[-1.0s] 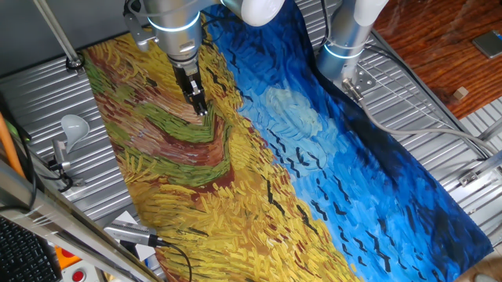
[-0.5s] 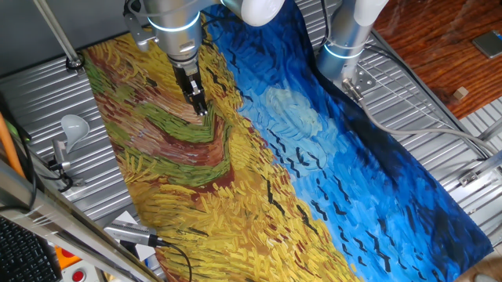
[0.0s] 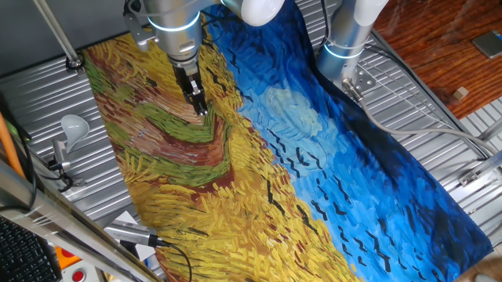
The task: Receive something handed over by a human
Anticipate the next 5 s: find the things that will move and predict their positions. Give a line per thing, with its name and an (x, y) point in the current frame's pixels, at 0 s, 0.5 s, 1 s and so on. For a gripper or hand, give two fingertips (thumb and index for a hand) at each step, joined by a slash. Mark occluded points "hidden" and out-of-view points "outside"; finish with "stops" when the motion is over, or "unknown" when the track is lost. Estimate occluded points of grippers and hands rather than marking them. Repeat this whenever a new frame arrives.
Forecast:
pink toy figure: hidden hidden hidden hidden hidden hidden hidden hidden hidden (265, 182) (215, 145)
black robot gripper: (202, 116)/(201, 114) (200, 114)/(200, 112) (199, 112)/(199, 111) (197, 110)/(198, 109) (195, 108)/(197, 107) (194, 106)/(197, 106) (193, 105)/(196, 105) (190, 105)/(199, 104) (183, 104)/(206, 103) (176, 103)/(213, 100) (179, 114)/(219, 111)
human hand: outside outside outside outside outside outside outside outside outside (253, 185)/(264, 190) (209, 149)/(219, 159)

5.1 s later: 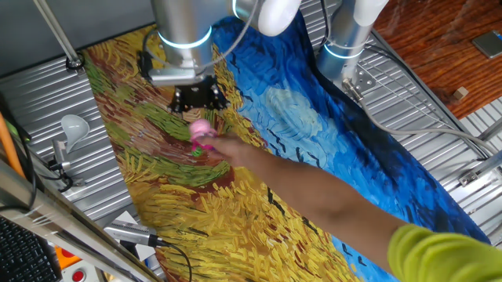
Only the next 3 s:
pink toy figure: (202, 136) (208, 131) (207, 131) (203, 131) (198, 125) (194, 116) (190, 108)
black robot gripper: (180, 117)/(220, 114) (184, 121)/(224, 118) (186, 125)/(222, 123) (190, 128)/(214, 126) (188, 122)/(209, 120) (184, 113)/(204, 112) (180, 104)/(199, 103)
human hand: (198, 140)/(208, 151) (205, 132)/(206, 145) (203, 130)/(205, 144) (200, 132)/(200, 145) outside outside outside

